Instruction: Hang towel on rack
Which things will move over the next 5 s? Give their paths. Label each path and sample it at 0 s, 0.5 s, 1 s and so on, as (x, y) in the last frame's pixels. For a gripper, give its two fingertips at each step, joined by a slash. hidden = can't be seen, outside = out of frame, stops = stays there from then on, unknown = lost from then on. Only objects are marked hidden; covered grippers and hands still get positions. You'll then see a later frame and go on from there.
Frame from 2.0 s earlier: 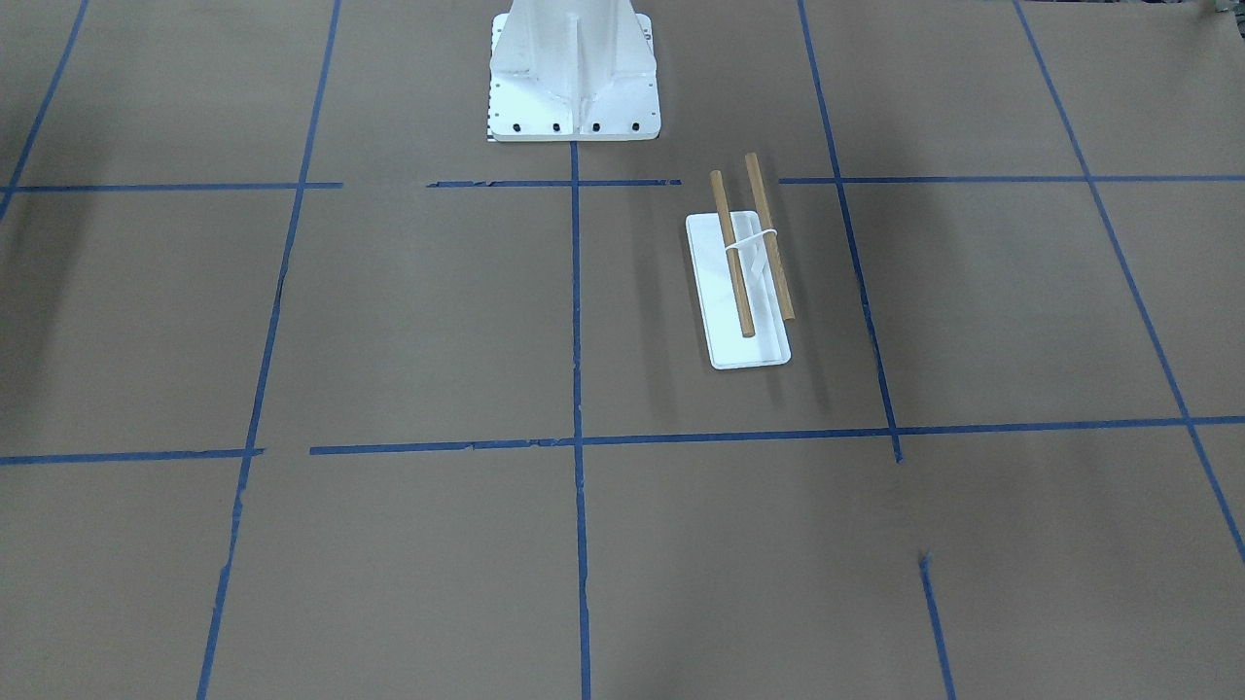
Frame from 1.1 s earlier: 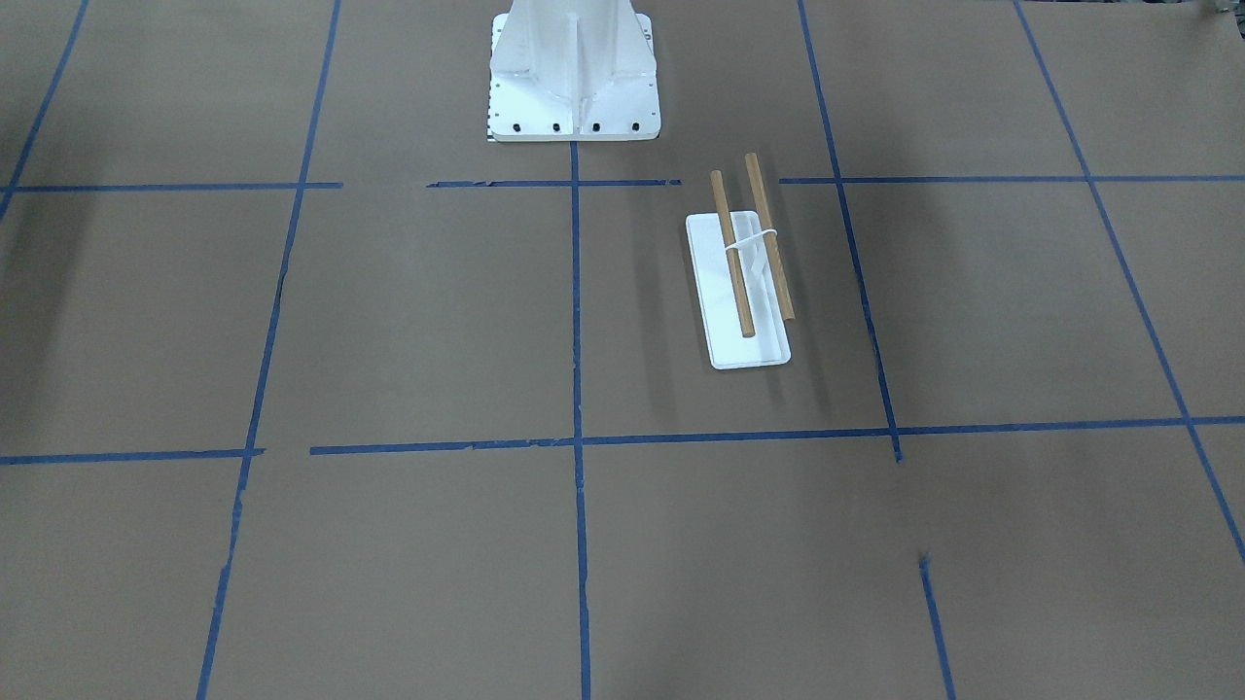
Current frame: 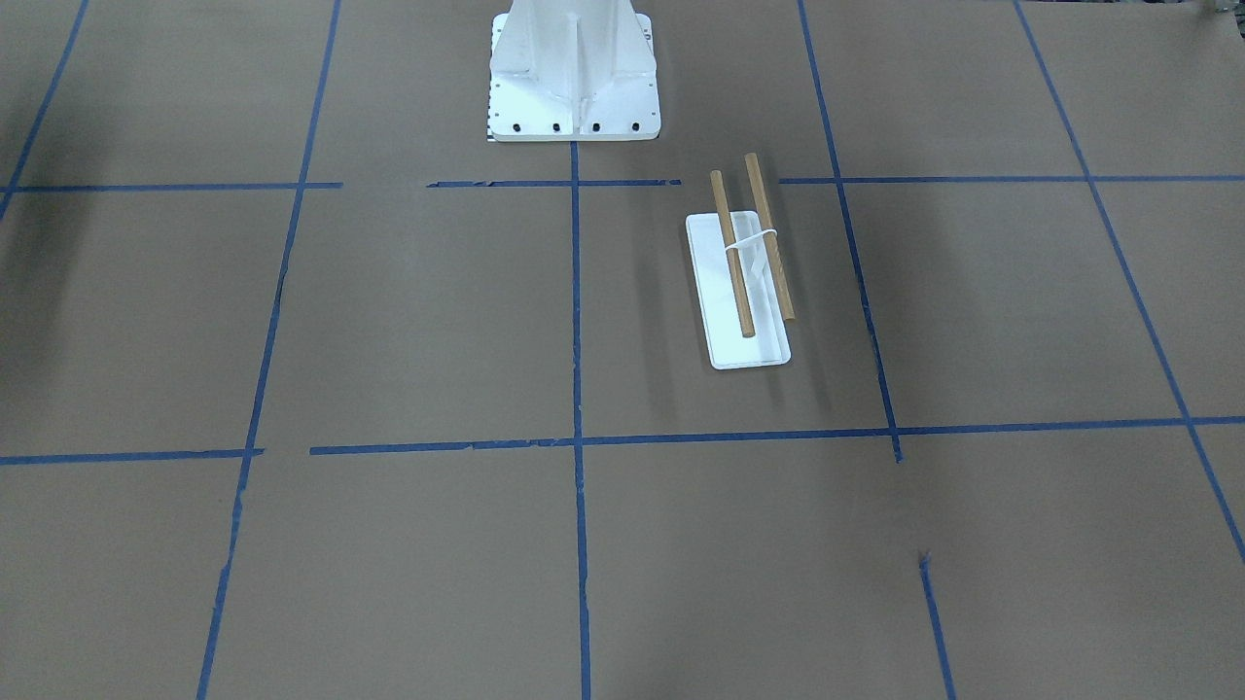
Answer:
purple towel: hidden hidden hidden hidden hidden hidden hidden hidden hidden (219, 330) (502, 282)
robot's left gripper: outside outside outside/(1231, 241) outside/(1233, 241) outside/(1233, 240) outside/(1234, 240) outside/(1215, 270) outside/(1182, 322) (1028, 314)/(955, 310) (763, 283)/(721, 294) (680, 290)/(644, 312)
robot's right gripper: outside outside outside outside outside outside outside outside (15, 263)/(10, 265) (308, 246)/(304, 249) (503, 197)/(500, 200)

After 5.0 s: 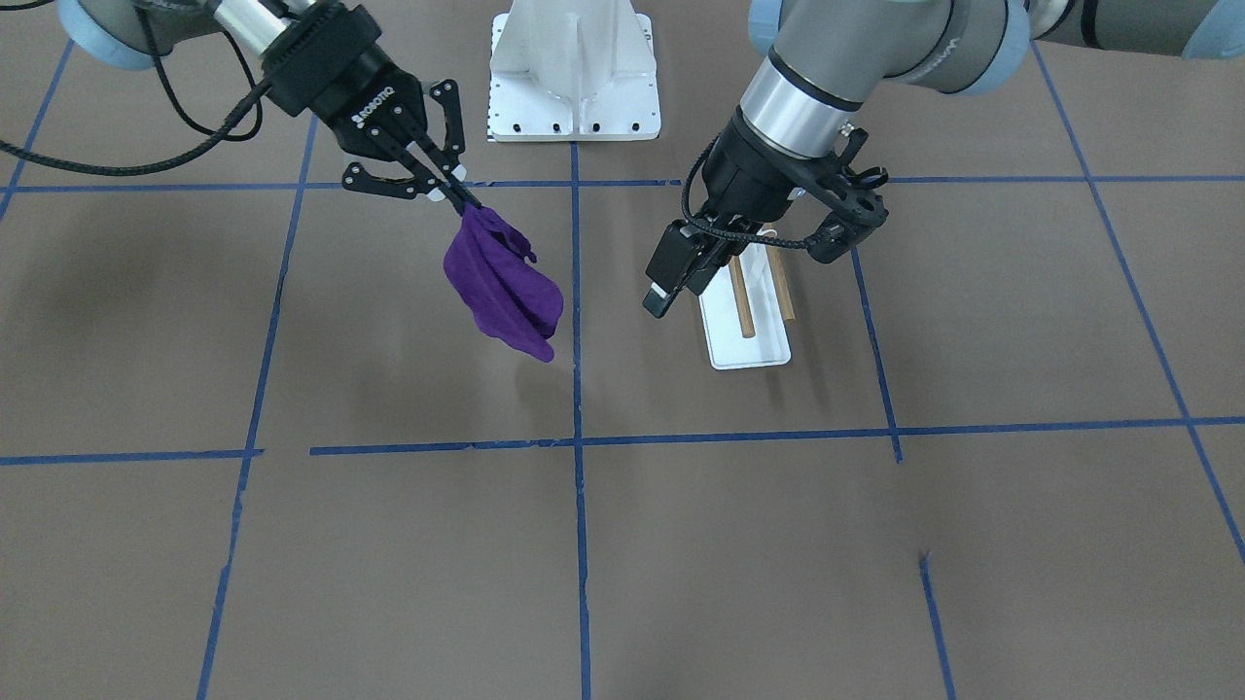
purple towel: (502, 282) (533, 273) (555, 265) (559, 265) (566, 281) (582, 295) (652, 291) (722, 286) (735, 282) stops
robot's left gripper: (680, 290)/(644, 312) (644, 280)/(613, 307) (621, 268)/(592, 295) (607, 272)/(589, 289) (598, 282)/(597, 283) (608, 279)/(607, 280) (694, 262)/(693, 263) (806, 248)/(805, 248) (868, 258)/(868, 258) (895, 268)/(863, 268) (1015, 287)/(946, 276)
robot's right gripper: (503, 197)/(500, 200) (536, 182)/(533, 186) (547, 174)/(544, 177) (550, 171)/(547, 175) (550, 172)/(547, 175) (548, 169)/(513, 199) (470, 205)/(391, 244) (305, 260)/(218, 293) (155, 277)/(61, 313) (76, 282)/outside outside

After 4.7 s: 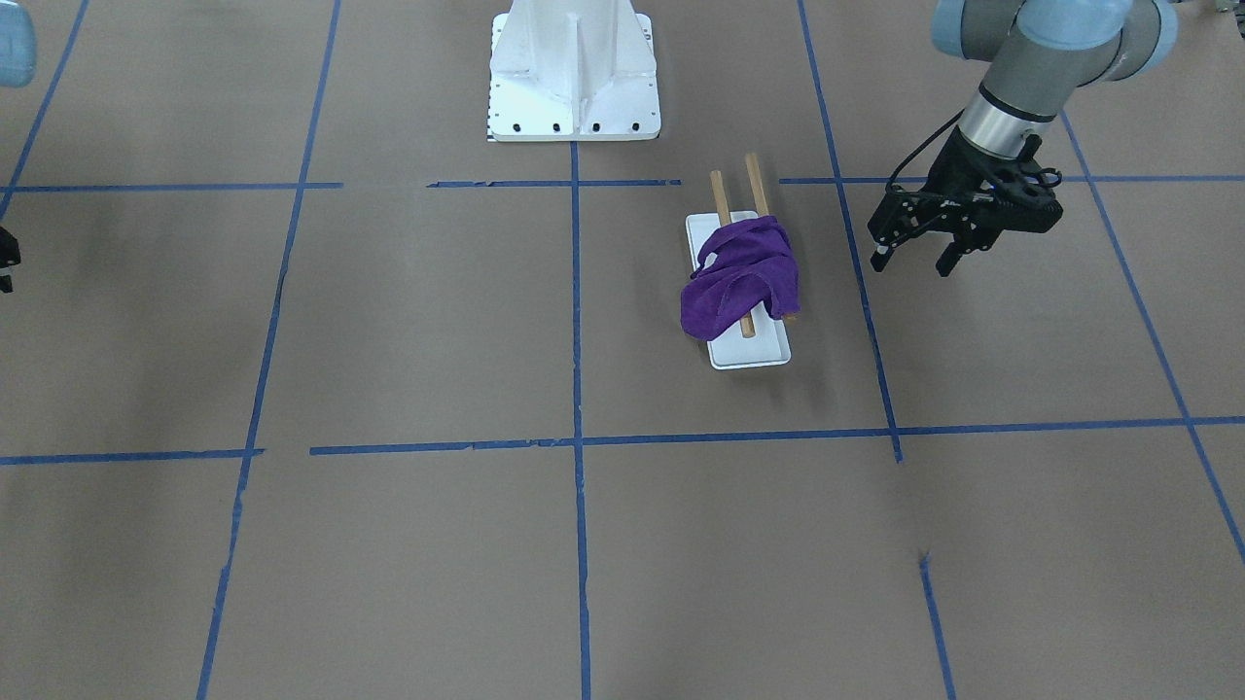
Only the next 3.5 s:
robot's left gripper: (934, 273)/(878, 269) (1099, 294)/(1027, 282) outside/(1210, 261) outside stops
robot's right gripper: (15, 286)/outside outside outside outside stops

